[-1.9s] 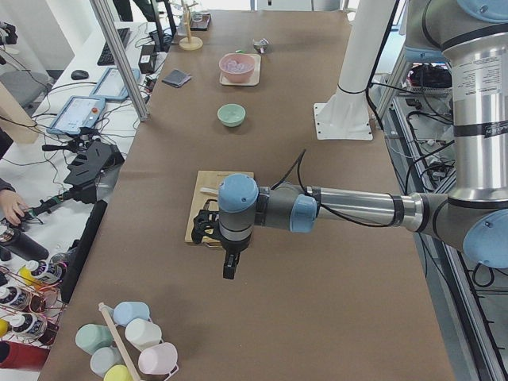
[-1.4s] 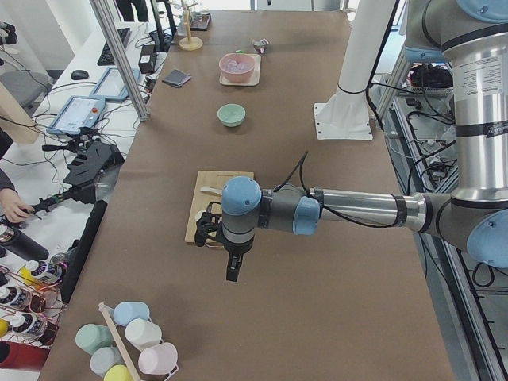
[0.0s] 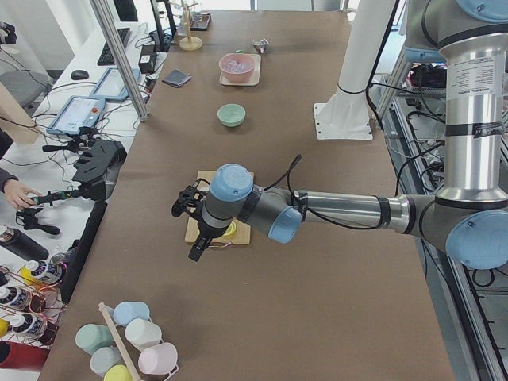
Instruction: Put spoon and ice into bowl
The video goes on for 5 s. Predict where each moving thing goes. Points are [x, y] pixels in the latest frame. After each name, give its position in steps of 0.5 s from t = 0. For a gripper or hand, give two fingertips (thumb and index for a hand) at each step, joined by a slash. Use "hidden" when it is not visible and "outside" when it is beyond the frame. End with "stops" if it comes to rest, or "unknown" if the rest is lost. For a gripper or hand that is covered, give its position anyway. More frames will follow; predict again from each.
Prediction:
white spoon: hidden [218, 191] [218, 191] [218, 191] [218, 191] [218, 191] [218, 191] [218, 191] [218, 191] [218, 185] [221, 157]
human hand: [41, 195]/[37, 204] [46, 196]/[41, 207] [53, 199]/[48, 209] [60, 201]/[55, 211] [59, 204]/[57, 213] [58, 206]/[59, 215] [50, 204]/[52, 212] [40, 201]/[43, 208] [31, 198]/[35, 204] [26, 197]/[32, 202] [25, 200]/[30, 205]
robot's left gripper: [192, 253]/[208, 230] [177, 229]/[196, 209] [183, 196]/[198, 177] [191, 188]/[200, 170] [196, 192]/[204, 177] [203, 193]/[208, 182] [206, 194]/[210, 186] [207, 194]/[210, 188] [208, 194]/[210, 188] [208, 189]/[210, 186] [208, 162]/[209, 159]
robot's right gripper: outside [251, 1]/outside [238, 14]/[238, 8] [233, 33]/[235, 26] [235, 42]/[237, 35] stops

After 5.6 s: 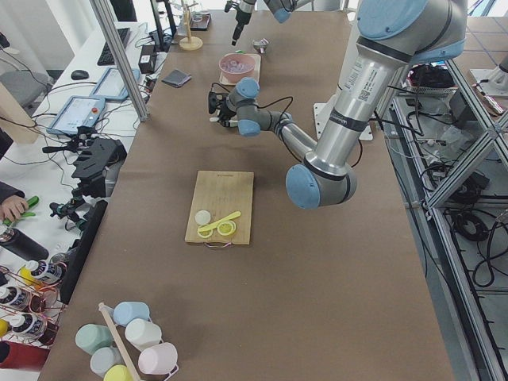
white spoon: [225, 121] [227, 110] [226, 112] [224, 117] hidden hidden hidden hidden hidden hidden hidden
human hand: [23, 203]/[28, 210] [25, 202]/[29, 209] [25, 203]/[29, 211] [24, 205]/[28, 213] [29, 204]/[31, 211] [35, 202]/[34, 210] [40, 202]/[36, 210] [42, 203]/[38, 211] [42, 204]/[37, 212] [38, 206]/[34, 213] [36, 207]/[33, 214]
robot's left gripper: [220, 121]/[220, 117] [222, 111]/[221, 108] [222, 112]/[221, 109] [226, 117]/[225, 101] [217, 125]/[219, 108] [214, 136]/[218, 119] [214, 138]/[217, 121] stops
robot's right gripper: [233, 46]/[237, 40] [232, 51]/[237, 45] [233, 54]/[238, 47] [235, 58]/[239, 51] [239, 63]/[242, 55] [242, 65]/[241, 55] [249, 68]/[248, 60] stops

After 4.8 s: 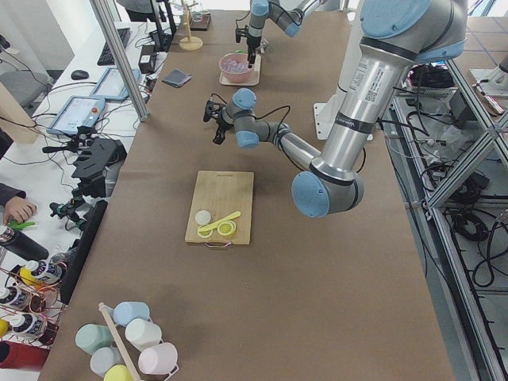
clear ice cube: [248, 67] [249, 68] [250, 68] [251, 68] [251, 68] [248, 73] [243, 82] [238, 90] [236, 101] [235, 112] [230, 115]
robot's left gripper: [214, 141]/[217, 124] [215, 141]/[218, 124] [215, 142]/[218, 125] [215, 143]/[218, 125] [215, 143]/[218, 126] [214, 146]/[219, 129] [202, 160]/[209, 144] [183, 187]/[194, 170] [169, 215]/[185, 198] [172, 221]/[187, 203] [175, 224]/[189, 205]
robot's right gripper: [250, 68]/[249, 62] [252, 70]/[251, 63] [252, 71]/[251, 65] [252, 70]/[251, 67] [250, 69]/[250, 66] [243, 67]/[243, 63] [239, 74]/[240, 70] [237, 89]/[238, 85] [236, 103]/[238, 98] [235, 116]/[238, 110] [230, 114]/[236, 104]

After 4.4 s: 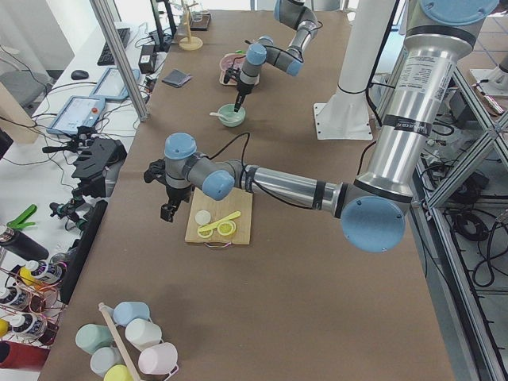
robot's left gripper: [171, 221]/[186, 203] [174, 222]/[188, 203] [192, 240]/[204, 218] [205, 265]/[218, 240] [210, 275]/[222, 248] [211, 278]/[222, 251] [211, 278]/[222, 251] [213, 281]/[224, 253] [219, 281]/[230, 254] stops
robot's right gripper: [235, 114]/[237, 109] [232, 116]/[237, 105] [222, 105]/[227, 94] [216, 85]/[219, 75] [212, 59]/[213, 49] [224, 25]/[222, 16] [257, 8]/outside [270, 9]/[269, 1] [265, 11]/[264, 4] stops

